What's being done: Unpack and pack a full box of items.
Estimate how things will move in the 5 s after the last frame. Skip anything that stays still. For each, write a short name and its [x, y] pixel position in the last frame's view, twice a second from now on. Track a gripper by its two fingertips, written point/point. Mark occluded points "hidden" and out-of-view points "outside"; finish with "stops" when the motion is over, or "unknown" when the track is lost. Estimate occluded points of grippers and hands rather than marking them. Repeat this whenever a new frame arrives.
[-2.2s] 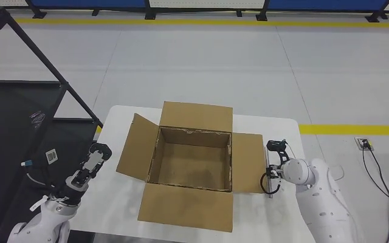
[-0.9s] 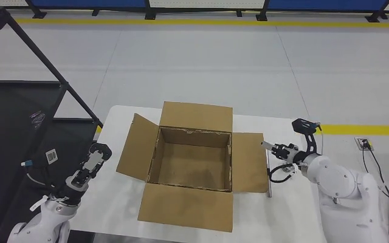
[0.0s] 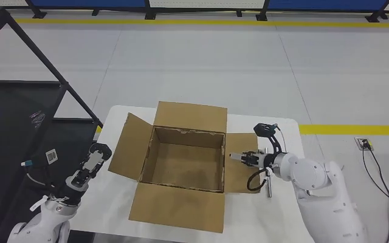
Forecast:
metal rod with black band: [268, 172] [268, 172] [268, 172] [268, 172] [268, 172] [268, 172] [268, 172] [268, 172] [269, 172] [270, 171] [277, 161]
robot's right gripper: [229, 155]/[255, 156] [254, 150]/[283, 156] [284, 152]/[315, 163] [285, 153]/[318, 166] [277, 158]/[307, 168] [256, 174]/[288, 173] [260, 174]/[275, 175] [263, 172]/[274, 173] [266, 172]/[273, 172] [268, 172]/[270, 173] [274, 164]/[276, 164]

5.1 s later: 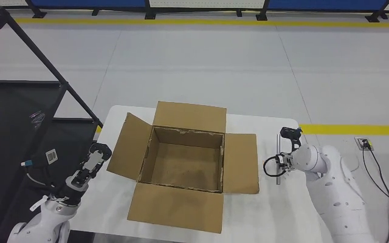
metal rod with black band: [278, 159] [252, 151] [215, 148] [193, 149] [192, 157] [192, 165] stops
robot's left gripper: [105, 145]/[98, 154] [104, 145]/[98, 154] [85, 145]/[74, 153] [75, 147]/[61, 156] [68, 151]/[51, 160] [67, 151]/[50, 159] [72, 150]/[56, 158] [82, 148]/[68, 156] [85, 148]/[73, 156] [90, 145]/[79, 153] [102, 142]/[94, 150]
robot's right gripper: [277, 159]/[279, 159] [279, 126]/[281, 127] [218, 128]/[220, 127] [185, 156]/[187, 155] [187, 164]/[188, 163] [187, 167]/[193, 161] [181, 167]/[191, 157] [176, 170]/[187, 157] [201, 153]/[229, 134] [265, 139]/[299, 141] [277, 159]/[308, 166]

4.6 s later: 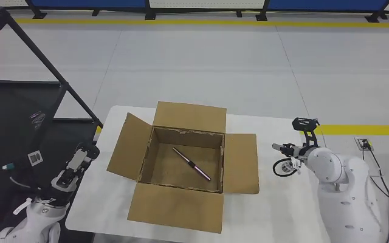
round metal flange: [289, 165] [289, 165] [289, 165] [291, 140] [244, 126] [198, 149] [200, 157] stops
robot's left gripper: [92, 144]/[81, 152] [102, 142]/[95, 150] [102, 143]/[96, 150] [103, 142]/[97, 149] [90, 145]/[79, 152] [76, 149]/[61, 157] [77, 149]/[62, 157] [76, 149]/[61, 157] [79, 148]/[65, 156] [73, 148]/[60, 152] [99, 153]/[97, 154]
robot's right gripper: [271, 145]/[305, 149] [276, 159]/[308, 167] [279, 161]/[298, 166] [285, 137]/[297, 140] [235, 126]/[249, 123] [191, 152]/[203, 145] [194, 160]/[205, 154] [192, 161]/[206, 153] [189, 161]/[209, 149] [181, 159]/[210, 142] [199, 150]/[225, 139]

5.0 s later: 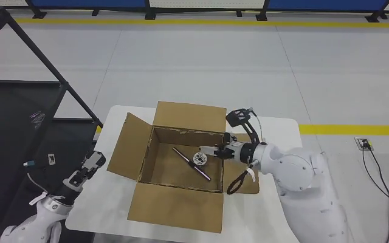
robot's left gripper: [99, 153]/[97, 154] [118, 155]/[121, 159] [136, 159]/[143, 163] [147, 161]/[157, 163] [149, 161]/[159, 161] [150, 161]/[160, 160] [148, 161]/[158, 159] [149, 162]/[158, 160] [141, 158]/[148, 159] [120, 186]/[122, 185] [134, 206]/[131, 208]
robot's right gripper: [199, 150]/[225, 139] [239, 147]/[249, 144] [255, 140]/[262, 147] [256, 144]/[262, 157] [256, 146]/[249, 156] [221, 148]/[220, 153] [191, 158]/[203, 157] [182, 166]/[200, 162] [186, 161]/[201, 156] [193, 149]/[206, 150] [223, 112]/[234, 123]

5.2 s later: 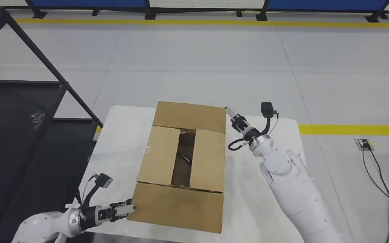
robot's left gripper: [137, 206]/[133, 208] [136, 195]/[123, 196] [134, 179]/[118, 180] [138, 161]/[132, 161] [147, 158]/[146, 158] [154, 156]/[160, 158] [147, 150]/[151, 148] [114, 151]/[110, 141] [116, 159]/[112, 145] [124, 166]/[121, 147] [125, 158]/[118, 137]
robot's right gripper: [225, 107]/[236, 121] [217, 108]/[226, 123] [226, 98]/[225, 114] [229, 103]/[223, 116] [220, 125]/[218, 142] [212, 128]/[212, 149] [210, 137]/[213, 156] [208, 141]/[213, 157] stops

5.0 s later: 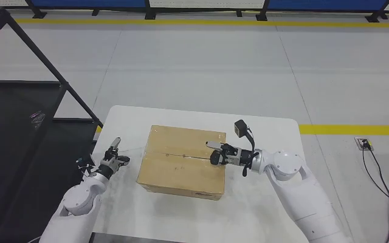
clear tape strip: [115, 153] [107, 142] [102, 134] [109, 131] [120, 129] [131, 126] [148, 129] [158, 135] [166, 139] [173, 140] [178, 143]
robot's left gripper: [125, 158]/[118, 137] [115, 143]/[101, 125] [107, 133]/[94, 119] [109, 127]/[100, 117] [123, 122]/[120, 116] [139, 123]/[142, 120] [155, 129]/[163, 129] [163, 135]/[173, 137] [170, 137]/[181, 139] [177, 138]/[189, 140] [183, 142]/[197, 146]
robot's right gripper: [207, 142]/[212, 157] [207, 142]/[212, 157] [207, 142]/[212, 157] [207, 142]/[212, 157] [207, 142]/[212, 157] [207, 142]/[212, 157] [211, 139]/[214, 154] [217, 137]/[217, 153] [223, 136]/[221, 151] [232, 137]/[228, 152] [234, 137]/[229, 152]

